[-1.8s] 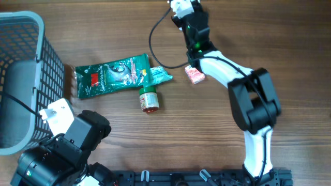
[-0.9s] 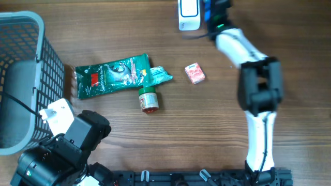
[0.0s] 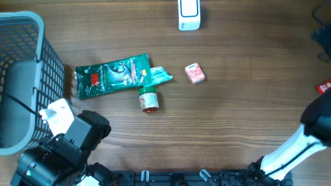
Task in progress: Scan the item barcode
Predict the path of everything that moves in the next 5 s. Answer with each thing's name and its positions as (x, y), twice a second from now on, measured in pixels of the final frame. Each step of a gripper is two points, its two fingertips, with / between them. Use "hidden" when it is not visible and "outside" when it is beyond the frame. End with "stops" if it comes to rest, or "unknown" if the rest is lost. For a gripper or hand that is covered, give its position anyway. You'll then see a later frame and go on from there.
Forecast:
small pink packet: (195, 73) (195, 73) (195, 73) (194, 73) (189, 89) (186, 94) (182, 100) (186, 93) (195, 77) (203, 61) (203, 38)
robot's right gripper: (317, 33)/outside (221, 40)/(238, 53) (195, 71)/(206, 82) (198, 73)/(203, 80) (196, 90)/(197, 90) (192, 108)/(192, 109) (189, 107)/(189, 108) (188, 103)/(188, 103) (190, 98)/(190, 99) (205, 76)/(205, 77) (207, 31)/(207, 31)

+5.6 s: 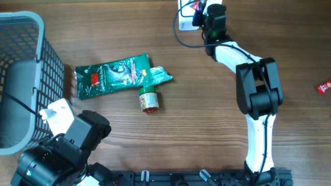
small pink packet: (195, 5) hidden (329, 70) hidden hidden (329, 70) stops
jar with green lid: (148, 99) (148, 99) (148, 99) (148, 99) (148, 99) (157, 97) (176, 91) (185, 89) (194, 86) (201, 73) (208, 60)
robot's right gripper: (200, 4)/(201, 4) (276, 4)/(277, 4) outside (266, 16)/(272, 34) (146, 82)/(169, 80) (140, 107)/(159, 101) (178, 95)/(193, 93) (181, 84)/(203, 80) (180, 79)/(199, 75) (184, 80)/(198, 76) (182, 52)/(198, 50)

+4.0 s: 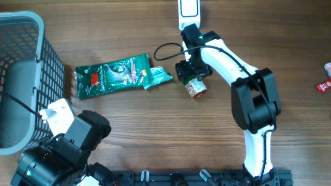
jar with green lid: (194, 86) (201, 73) (208, 60) (205, 56) (195, 67) (194, 75) (194, 74) (194, 75) (194, 76) (199, 83) (198, 83)
robot's right gripper: (180, 79)/(199, 75) (184, 80)/(198, 76) (182, 52)/(198, 50) (203, 31)/(223, 32) (187, 55)/(203, 55) (185, 62)/(209, 61) (204, 61)/(223, 76) (187, 55)/(208, 70) (187, 73)/(202, 80) (191, 82)/(213, 75) (196, 62)/(211, 82)

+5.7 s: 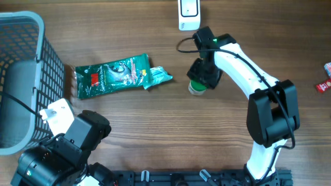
jar with green lid: (198, 85) (197, 91) (197, 91) (196, 92) (199, 98) (198, 101) (195, 87) (198, 50) (200, 10) (191, 2) (265, 15)
robot's right gripper: (193, 79)/(206, 86) (190, 80)/(215, 76) (194, 75)/(209, 94) (191, 87)/(201, 103) (189, 92)/(202, 102) (187, 101)/(201, 111) (185, 85)/(197, 90) (186, 46)/(199, 44) (188, 7)/(203, 3) (180, 0)/outside (236, 2)/(252, 4)

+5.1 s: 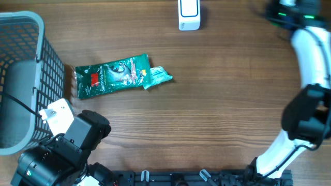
red snack bar: hidden (325, 86) (325, 86) hidden (327, 91) stops
jar with green lid: (279, 17) (307, 78) (311, 80) (310, 81) hidden (323, 79) stops
small teal packet: (157, 77) (157, 77) (157, 77) (157, 77) (157, 77) (157, 77) (157, 77) (167, 85) (184, 94) (203, 103) (208, 98)
robot's right gripper: (273, 10)/(289, 15) (298, 70)/(315, 85) (317, 56)/(322, 62) (301, 78)/(302, 78) (307, 80)/(311, 85) (195, 54)/(212, 63) (152, 74)/(164, 82) (157, 78)/(158, 79) (199, 103)/(200, 104) (206, 106)/(207, 107) (203, 96)/(204, 98)

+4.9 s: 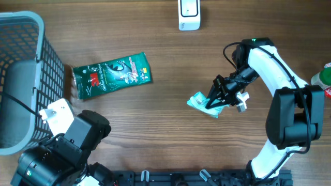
small teal packet: (206, 105) (216, 71) (215, 42) (209, 16) (206, 4) hidden hidden (311, 46) stops
robot's right gripper: (206, 105)/(206, 106) (207, 78)/(207, 79) (230, 27)/(231, 29) (207, 2)/(208, 3) (202, 2)/(203, 3) (273, 13)/(274, 14) (316, 46)/outside (239, 9)/(262, 21) (146, 66)/(163, 76) (134, 76)/(147, 84) (152, 76)/(152, 76)

